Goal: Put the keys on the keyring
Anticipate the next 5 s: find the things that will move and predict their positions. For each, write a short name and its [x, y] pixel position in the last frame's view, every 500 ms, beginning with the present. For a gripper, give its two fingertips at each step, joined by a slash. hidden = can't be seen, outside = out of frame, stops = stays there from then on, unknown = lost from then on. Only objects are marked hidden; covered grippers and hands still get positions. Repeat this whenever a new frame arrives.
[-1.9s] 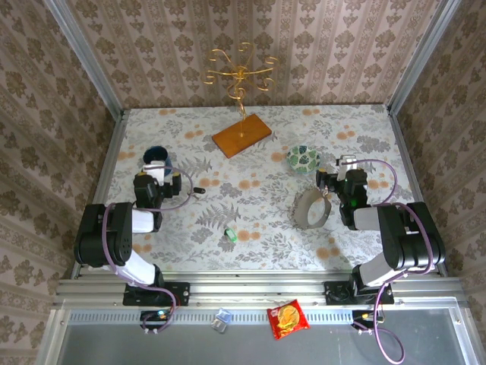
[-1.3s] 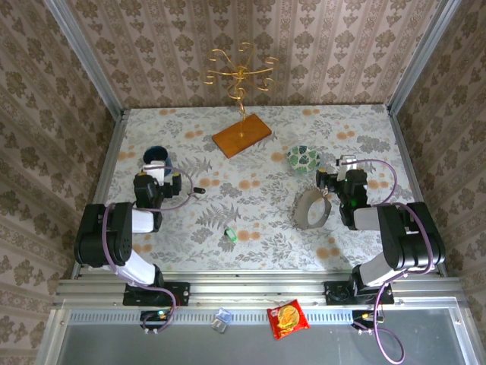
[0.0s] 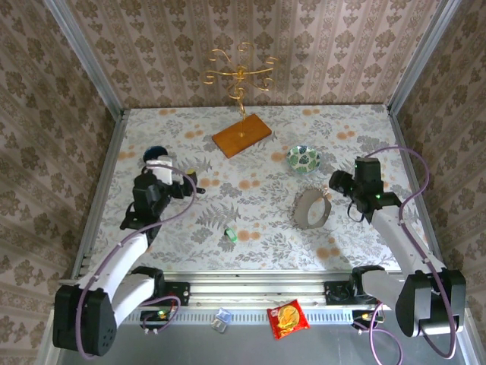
large metal keyring plate: [312, 208] [312, 208] [312, 208] [312, 208] [312, 208] [312, 208] [312, 205] [311, 199] [286, 184] [272, 187] [261, 204]
robot's left gripper: [166, 167]/[191, 170] [212, 190]/[234, 197] [220, 192]/[241, 199] [220, 192]/[242, 200] [220, 193]/[242, 200] [221, 193]/[242, 200] [221, 192]/[243, 199] [217, 183]/[238, 191] [207, 159]/[227, 170] [218, 164]/[230, 178] [242, 178]/[246, 191]
robot's right gripper: [336, 178]/[354, 185] [314, 211]/[321, 214] [310, 222]/[318, 228] [305, 226]/[312, 231] [305, 227]/[310, 231] [306, 227]/[310, 230] [310, 224]/[310, 225] [307, 193]/[308, 193] [286, 177]/[286, 176] [269, 180]/[270, 179] [263, 191]/[263, 190]

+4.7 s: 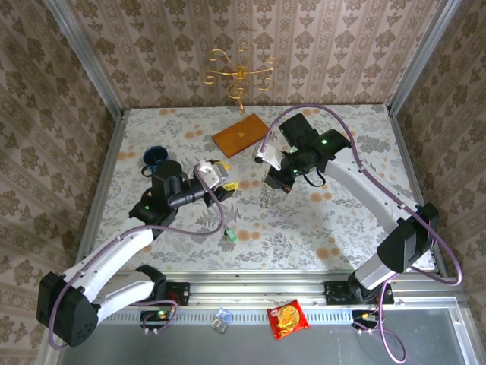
large metal keyring plate: [267, 188] [257, 214] [257, 213] [257, 211] [258, 210] [260, 210] stops
robot's left gripper: [229, 168]/[237, 182] [249, 187]/[251, 197] [253, 197]/[254, 206] [254, 201]/[254, 206] [255, 206]/[256, 207] [259, 204]/[259, 204] [261, 206]/[261, 207] [260, 202]/[261, 211] [260, 205]/[260, 212] [261, 210]/[261, 211] [261, 205]/[261, 206]
robot's right gripper: [266, 183]/[266, 182] [262, 197]/[262, 196] [258, 200]/[258, 200] [256, 203]/[256, 202] [257, 207]/[257, 200] [266, 209]/[267, 202] [262, 205]/[263, 200] [262, 206]/[262, 205] [260, 209]/[260, 208] [260, 210]/[260, 207] [267, 208]/[268, 200]

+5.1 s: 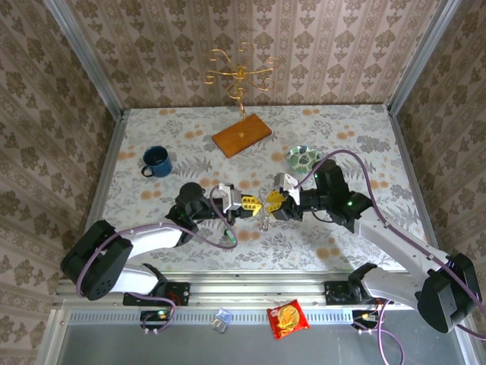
robot's right gripper: [266, 209]/[267, 201] [263, 203]/[263, 202] [263, 203]/[263, 203] [262, 209]/[262, 208] [268, 205]/[268, 197] [264, 207]/[265, 200] [262, 207]/[262, 202] [260, 205]/[260, 204] [263, 206]/[263, 206] [260, 208]/[259, 208] [266, 210]/[267, 202]

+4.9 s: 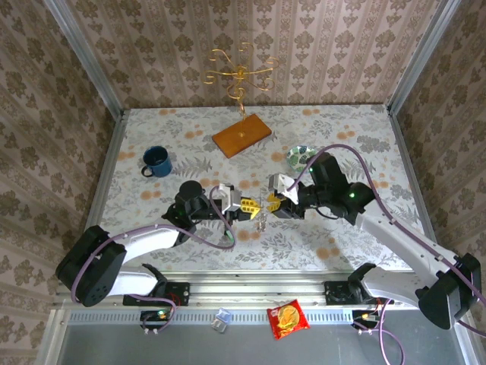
large metal keyring plate: [262, 211] [263, 217] [264, 217] [264, 216] [263, 215] [269, 217] [262, 214] [262, 216] [262, 216] [248, 205] [221, 195]
robot's left gripper: [260, 208]/[260, 209] [261, 205]/[261, 206] [260, 204]/[260, 208] [260, 208]/[260, 212] [260, 211]/[260, 212] [260, 209]/[260, 210] [259, 208]/[259, 211] [259, 209]/[259, 212] [258, 211]/[258, 211] [249, 198]/[249, 199] [215, 184]/[215, 184]
robot's right gripper: [267, 208]/[268, 201] [261, 206]/[262, 200] [261, 205]/[261, 205] [259, 210]/[259, 209] [266, 211]/[266, 204] [261, 209]/[262, 203] [260, 208]/[260, 207] [261, 211]/[261, 210] [260, 212]/[260, 209] [267, 214]/[271, 205] [247, 245]/[252, 238]

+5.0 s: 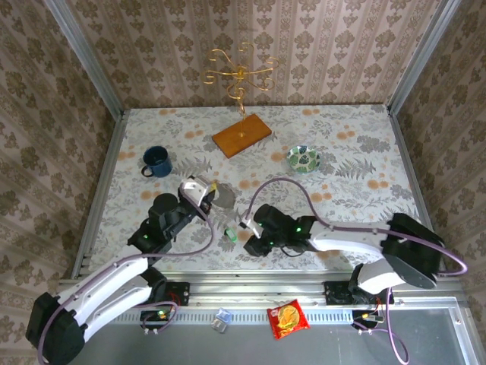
large metal keyring plate: [221, 195] [206, 198] [195, 200] [202, 200] [209, 201] [218, 202] [232, 206] [240, 211] [245, 214] stops
key with green tag: [230, 233] [230, 233] [232, 232] [240, 228] [249, 223] [254, 220] hidden hidden [253, 215] hidden hidden
robot's left gripper: [214, 183]/[215, 184] [185, 185]/[185, 185] [184, 190]/[184, 190] [185, 190]/[186, 191] [200, 194]/[200, 194] [229, 204]/[229, 204] [242, 210]/[242, 210] [245, 211]/[246, 211] stops
robot's right gripper: [247, 245]/[252, 238] [228, 232]/[235, 226] [223, 228]/[229, 225] [227, 229]/[227, 229] [241, 228]/[241, 227] [260, 213]/[260, 212] [260, 208]/[261, 207] [257, 206]/[257, 205] [254, 208]/[254, 208] stops

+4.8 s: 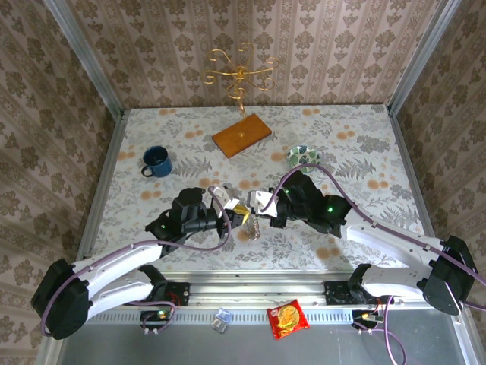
large metal keyring plate: [246, 213] [246, 212] [245, 211] [244, 212] [245, 214] [247, 216] [250, 218] [252, 219] stops
robot's right gripper: [254, 209]/[254, 209] [253, 210]/[253, 209] [252, 211]/[252, 211] [251, 214]/[251, 213] [262, 212]/[264, 202] [259, 212]/[259, 204] [255, 214]/[255, 210] [255, 212]/[255, 211] [257, 213]/[256, 213] [255, 218]/[255, 217] [260, 217]/[260, 206]

